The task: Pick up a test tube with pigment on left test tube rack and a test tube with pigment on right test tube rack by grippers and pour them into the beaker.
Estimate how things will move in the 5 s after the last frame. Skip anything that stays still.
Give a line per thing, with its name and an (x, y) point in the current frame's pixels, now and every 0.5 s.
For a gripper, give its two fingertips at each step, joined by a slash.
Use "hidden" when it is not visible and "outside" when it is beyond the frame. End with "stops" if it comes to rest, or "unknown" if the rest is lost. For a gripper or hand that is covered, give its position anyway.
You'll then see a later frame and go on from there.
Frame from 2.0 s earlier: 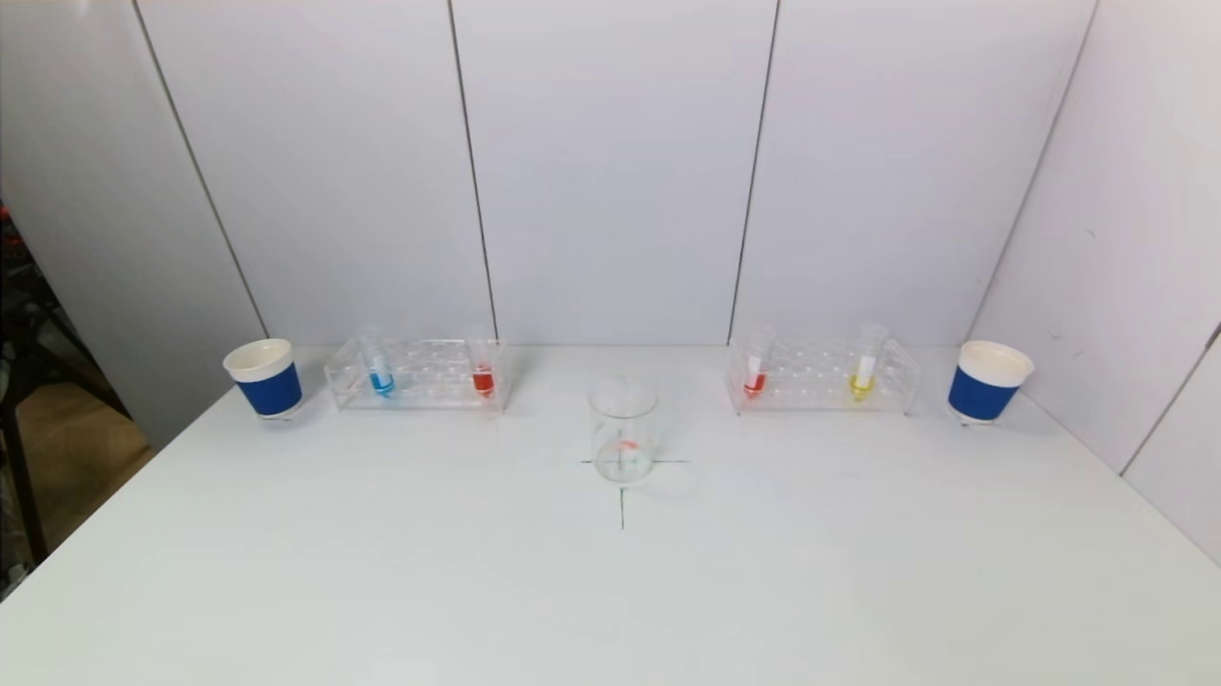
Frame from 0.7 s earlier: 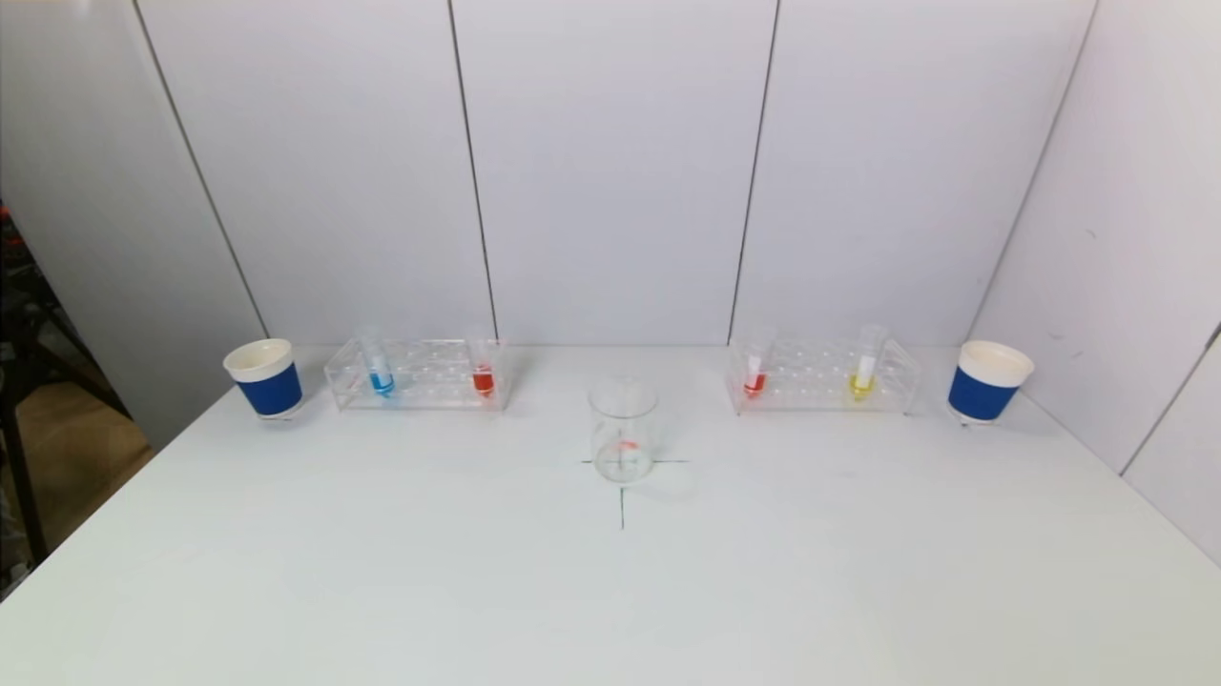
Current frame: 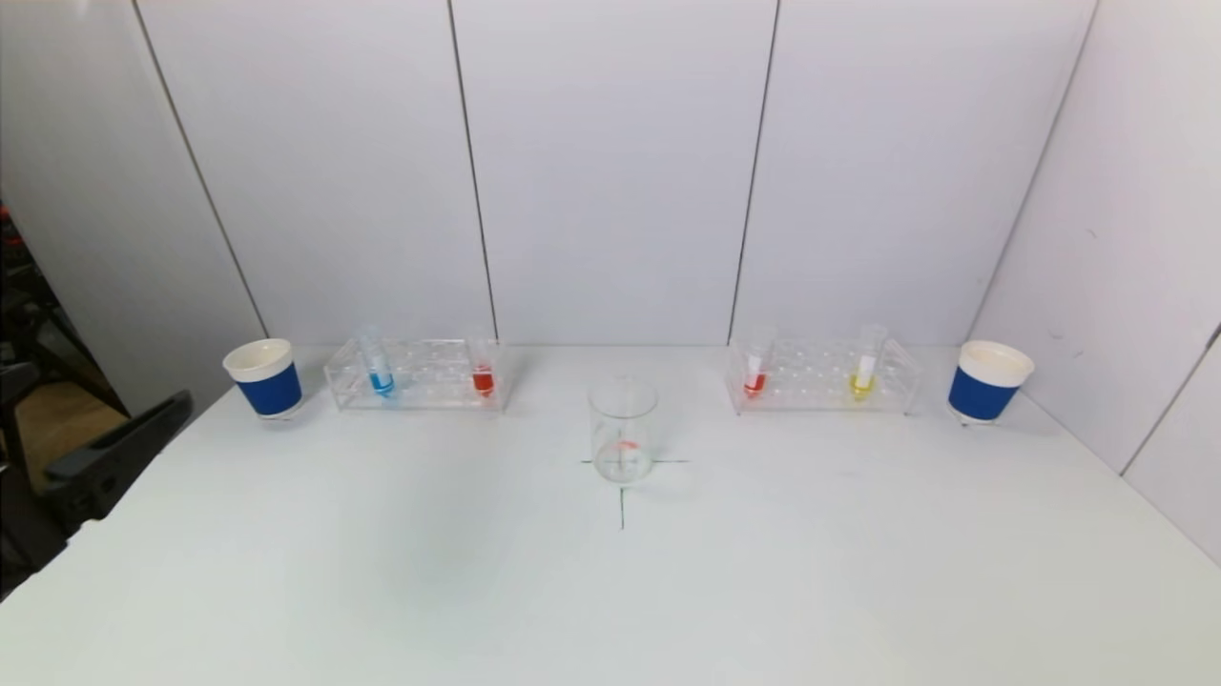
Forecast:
robot's left gripper: (10, 375)/(159, 396) (235, 342)/(342, 352) (360, 336)/(451, 341) (415, 342)/(495, 348) (429, 345)/(505, 350) (427, 343)/(501, 346) (427, 338)/(500, 340) (427, 338)/(500, 340) (428, 334)/(501, 337) (432, 323)/(504, 327) (433, 323)/(505, 327)

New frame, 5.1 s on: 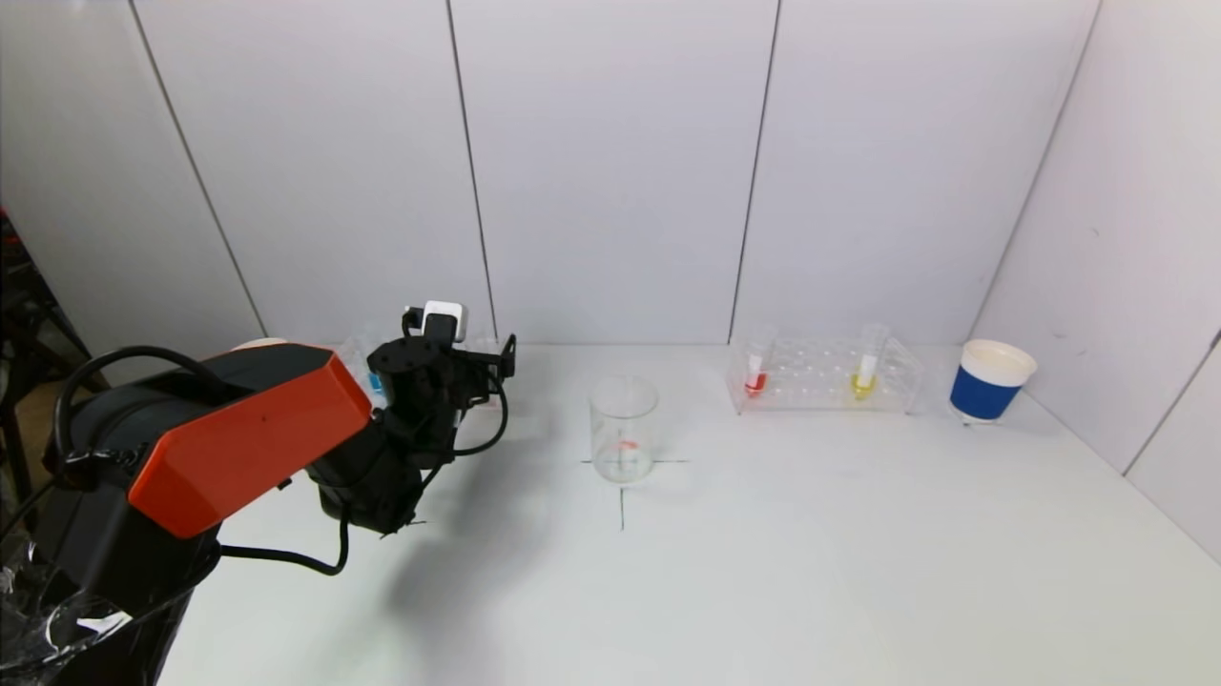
test tube with red pigment: (483, 368) (483, 368) (483, 368) (483, 368) (483, 368) (483, 368) (482, 366) (477, 350) (472, 334) (461, 276) (464, 199)
robot's left gripper: (434, 324)/(505, 329) (435, 329)/(506, 334) (436, 331)/(506, 335) (438, 331)/(508, 336) (439, 331)/(509, 336) (447, 331)/(501, 335) (466, 333)/(483, 334) (466, 333)/(482, 334) (459, 307)/(476, 309) (443, 241)/(462, 243) (452, 146)/(473, 149)

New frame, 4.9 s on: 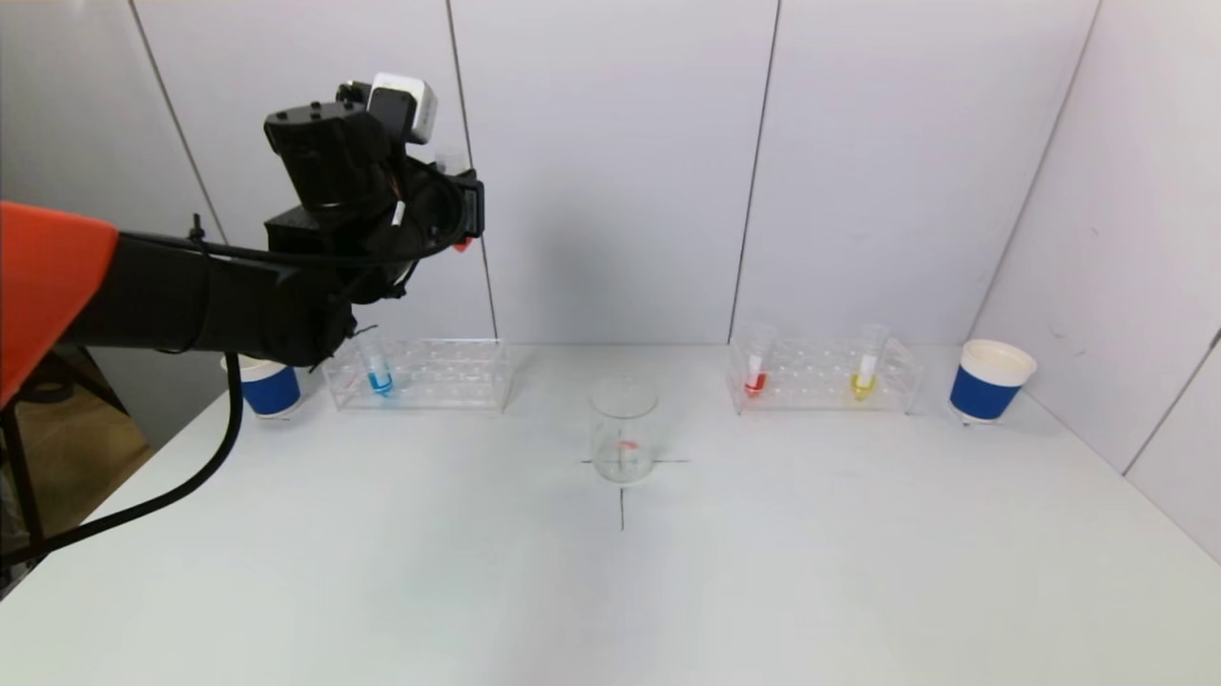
test tube with red pigment: (454, 202) (522, 200) (568, 244) (592, 297) (587, 328) (592, 334) stops
robot's left gripper: (444, 154)/(465, 157) (530, 149)/(548, 156) (588, 197)/(599, 213) (611, 265)/(616, 285) (604, 309)/(604, 330) (611, 309)/(610, 330) (615, 314)/(614, 334) (618, 320)/(616, 339) (620, 332)/(617, 349) (615, 333)/(610, 349) (615, 323)/(610, 338)

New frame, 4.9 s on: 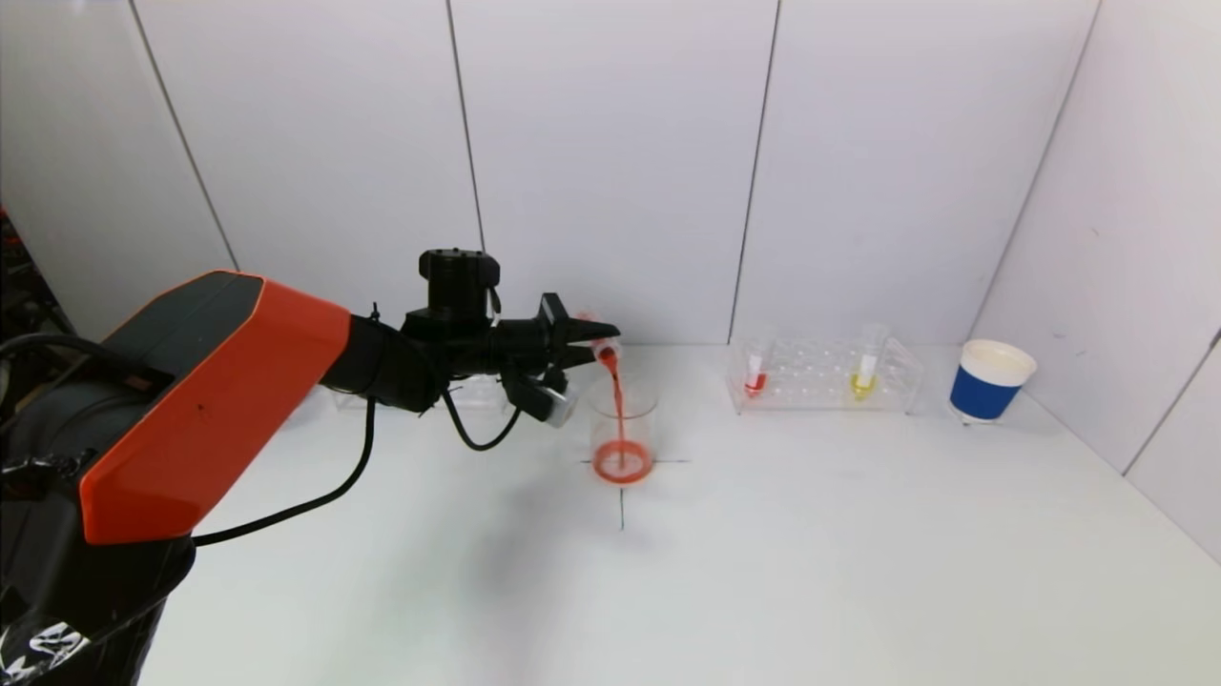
test tube with red pigment: (599, 339) (603, 328) (601, 317) (597, 311) (566, 279) (493, 217) (393, 172) (292, 155) (244, 186) (201, 218) (235, 261)
robot's left gripper: (615, 324)/(610, 339) (618, 314)/(613, 329) (619, 304)/(614, 318) (618, 298)/(613, 312) (590, 267)/(587, 284) (509, 177)/(517, 196) (386, 123)/(406, 134) (274, 93)/(299, 99) (200, 124)/(227, 128) (187, 177)/(211, 178) (217, 227)/(238, 226)

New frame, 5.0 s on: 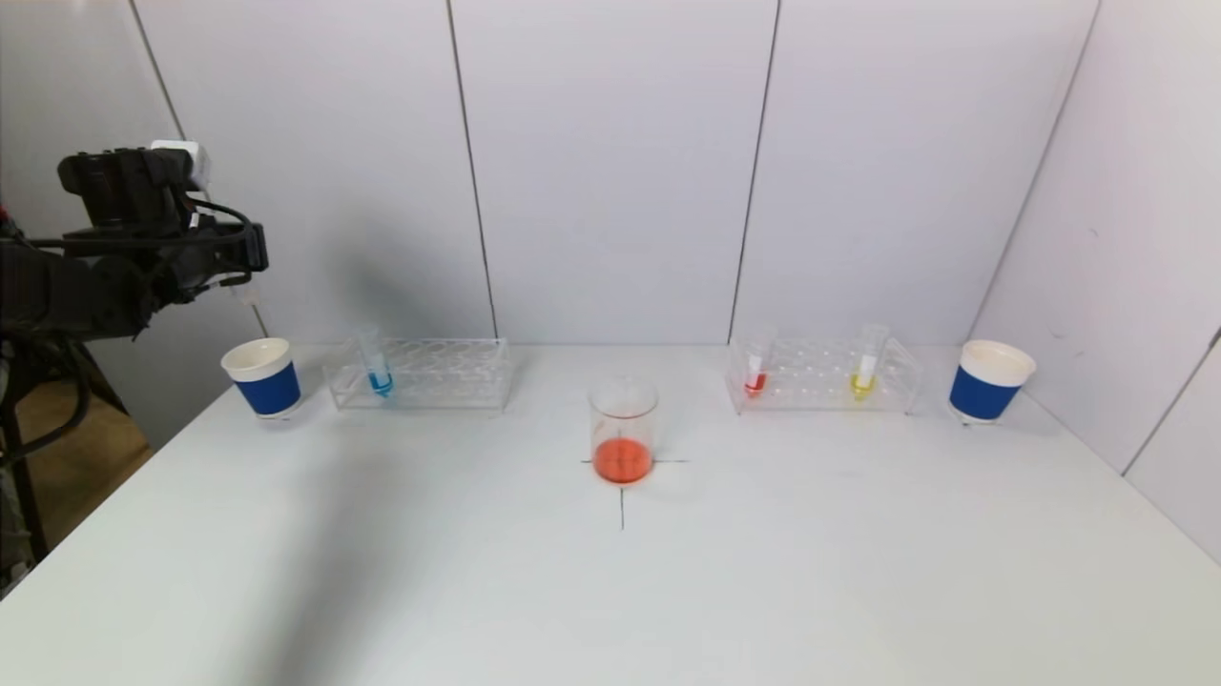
test tube with red pigment: (235, 261) (245, 305) (252, 335) (258, 349) (258, 351) (258, 352) (263, 361) stops
robot's left gripper: (217, 227)/(238, 226) (226, 268)/(246, 267) (234, 297)/(253, 296) (236, 310)/(255, 309) (235, 312)/(254, 311) (233, 312)/(253, 310) (211, 314)/(272, 309) (191, 292)/(275, 286) (180, 229)/(274, 227) (154, 244)/(272, 250) outside/(73, 400)

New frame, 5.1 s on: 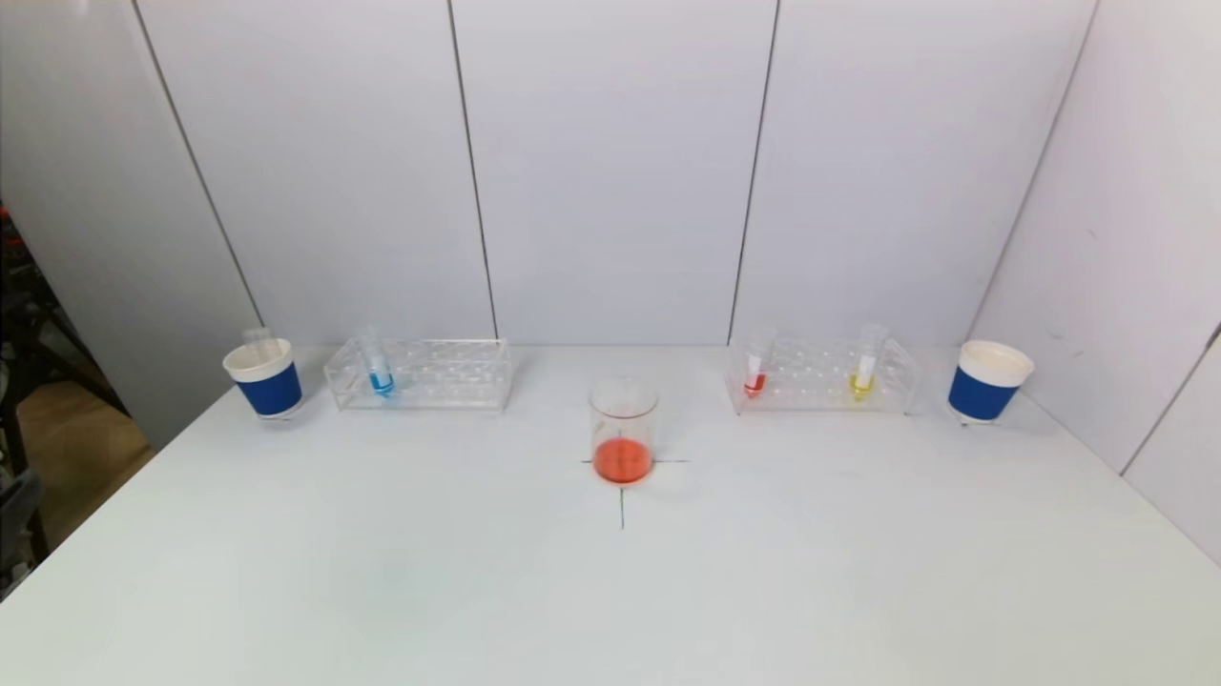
robot's left gripper: outside/(0, 469) outside outside stops
robot's right gripper: outside outside outside outside outside outside/(1157, 550) outside outside outside (1029, 265)/(1148, 262) (943, 294)/(1039, 297)

